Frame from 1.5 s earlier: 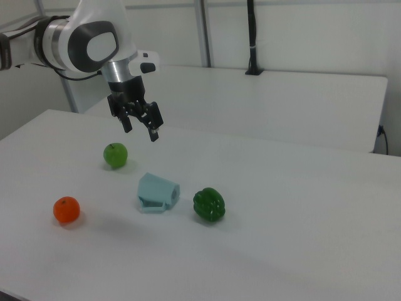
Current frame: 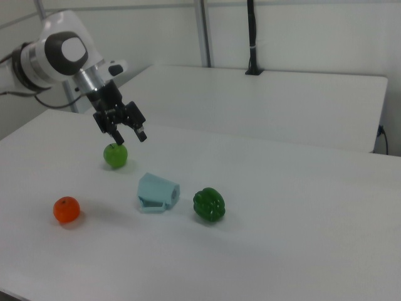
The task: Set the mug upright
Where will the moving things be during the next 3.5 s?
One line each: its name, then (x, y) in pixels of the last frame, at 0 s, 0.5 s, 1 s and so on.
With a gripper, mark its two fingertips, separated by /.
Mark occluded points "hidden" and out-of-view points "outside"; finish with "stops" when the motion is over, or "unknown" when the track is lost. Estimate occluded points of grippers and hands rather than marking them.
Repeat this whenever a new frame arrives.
light blue mug: (158, 193) (158, 193) (158, 193) (157, 192) (147, 183) (143, 179) (140, 175) (140, 175)
black robot gripper: (120, 144)/(143, 140) (127, 157)/(149, 154) (134, 171)/(155, 168) (142, 182)/(159, 178) (150, 173)/(155, 173) (148, 169)/(153, 170) (145, 165)/(152, 167) (138, 157)/(160, 164)

